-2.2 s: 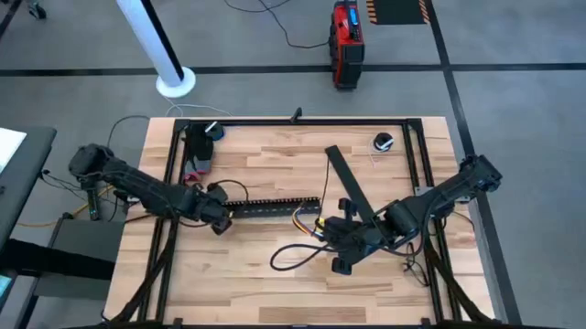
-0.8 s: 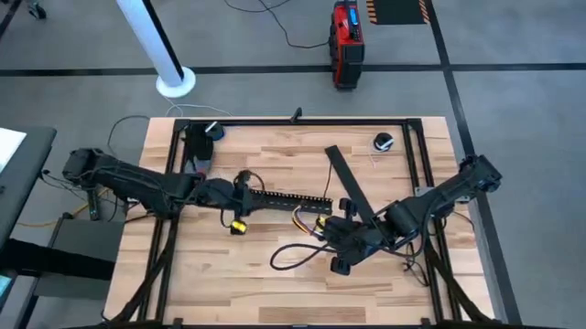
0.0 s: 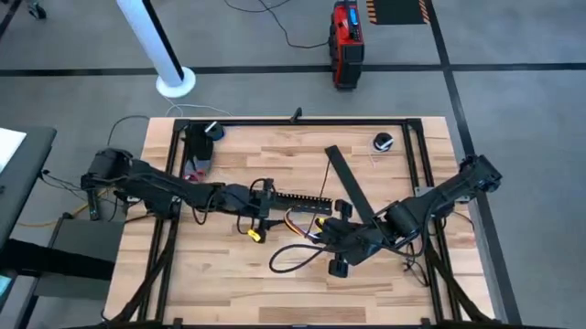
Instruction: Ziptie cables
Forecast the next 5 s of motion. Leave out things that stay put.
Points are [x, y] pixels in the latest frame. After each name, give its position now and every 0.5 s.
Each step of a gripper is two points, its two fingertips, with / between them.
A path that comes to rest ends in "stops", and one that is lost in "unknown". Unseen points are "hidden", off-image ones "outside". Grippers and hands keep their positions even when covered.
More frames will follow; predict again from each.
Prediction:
black slotted cable duct: [280, 201] [280, 201] [278, 201] [274, 200] [272, 200] [271, 200] [270, 199] stops
multicolored wire bundle: [306, 231] [302, 229] [296, 218] [289, 206] [283, 198] [278, 192] [273, 187] [276, 189] [273, 189] stops
black zip tie: [320, 195] [325, 202] [319, 192] [310, 179] [307, 174] [307, 175] [307, 176] [304, 181] [291, 177] [281, 166] [283, 158]
left gripper: [286, 221]/[287, 203] [285, 207]/[286, 201] [276, 195]/[277, 190] [265, 182]/[265, 178] [258, 176]/[258, 171] [252, 174]/[252, 169] [247, 171]/[247, 167] stops
right gripper: [306, 238]/[308, 233] [304, 236]/[306, 232] [300, 229]/[302, 224] [295, 220]/[298, 215] [290, 212]/[293, 207] [285, 206]/[288, 201] [279, 199]/[282, 194] [283, 205]/[284, 192] [281, 209]/[282, 193] [280, 206]/[281, 192] [281, 201]/[283, 188]

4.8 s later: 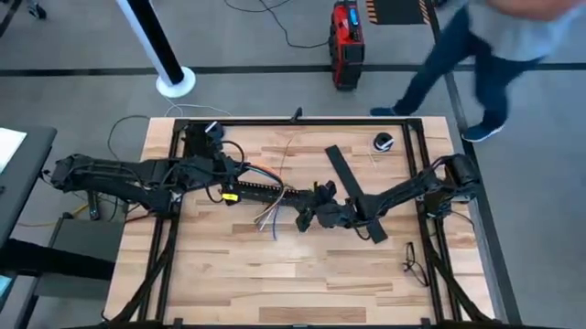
multicolored wire bundle: [269, 187] [269, 187] [276, 187] [283, 186] [289, 186] [293, 188] [291, 188] [288, 189] [287, 189] [285, 189] [282, 188]
black zip tie: [284, 158] [283, 158] [288, 158] [292, 158] [296, 160] [297, 167] [292, 168] [293, 168] [289, 166] [285, 163] [280, 156]
left gripper: [249, 169]/[249, 164] [251, 168]/[251, 164] [249, 172]/[249, 168] [247, 177]/[247, 171] [247, 181]/[247, 176] [253, 186]/[253, 181] [251, 189]/[251, 184] [249, 188]/[249, 183] [246, 188]/[246, 183] [241, 187]/[241, 182] [238, 187]/[238, 181]
right gripper: [283, 202]/[285, 189] [279, 198]/[281, 187] [290, 197]/[292, 187] [302, 196]/[302, 187] [311, 195]/[311, 187] [311, 192]/[311, 186] [306, 195]/[306, 189] [305, 195]/[305, 189] [305, 195]/[305, 189] [306, 194]/[306, 189] [310, 193]/[310, 188]

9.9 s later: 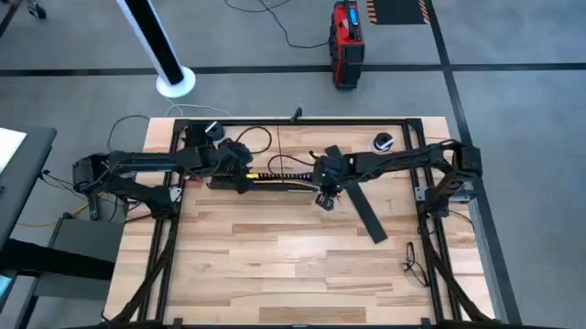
multicolored wire bundle: [280, 184] [280, 189] [279, 191] [279, 192] [278, 192] [275, 192] stops
black zip tie: [280, 151] [283, 156] [281, 158] [280, 158] [279, 158] [274, 157] [274, 156] [273, 157] stops
left gripper: [231, 184]/[232, 178] [231, 184]/[232, 178] [231, 184]/[232, 179] [231, 185]/[232, 179] [229, 185]/[230, 180] [224, 184]/[226, 179] [219, 186]/[220, 181] [221, 186]/[223, 182] [221, 190]/[223, 185] stops
right gripper: [311, 184]/[313, 178] [313, 187]/[315, 182] [318, 189]/[320, 183] [308, 192]/[309, 187] [303, 194]/[305, 189] [306, 192]/[308, 187] stops

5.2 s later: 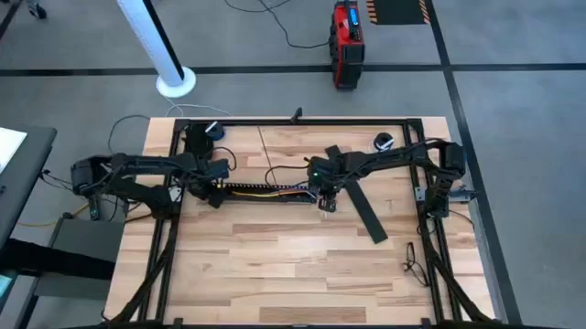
right gripper: [309, 191]/[310, 186] [307, 192]/[309, 187] [305, 193]/[307, 188] [303, 195]/[305, 189] [300, 197]/[302, 192] [299, 197]/[301, 193] [299, 196]/[301, 192] [301, 198]/[303, 194] stops

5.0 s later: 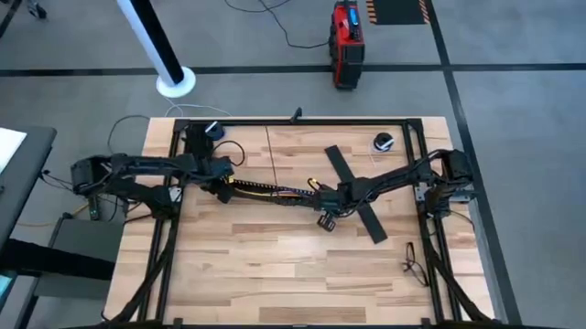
left gripper: [227, 187]/[229, 183] [228, 187]/[230, 182] [228, 187]/[230, 182] [229, 187]/[231, 183] [230, 186]/[232, 181] [233, 178]/[236, 173] [241, 169]/[245, 162] [249, 159]/[253, 152] [259, 150]/[264, 142] [276, 140]/[283, 129] [287, 133]/[295, 122]
right gripper: [300, 202]/[302, 197] [304, 197]/[305, 193] [310, 196]/[312, 192] [318, 199]/[320, 194] [321, 202]/[323, 197] [324, 206]/[326, 199] [330, 208]/[331, 200] [336, 210]/[336, 201] [339, 210]/[338, 200] [333, 205]/[332, 194] [330, 202]/[329, 191]

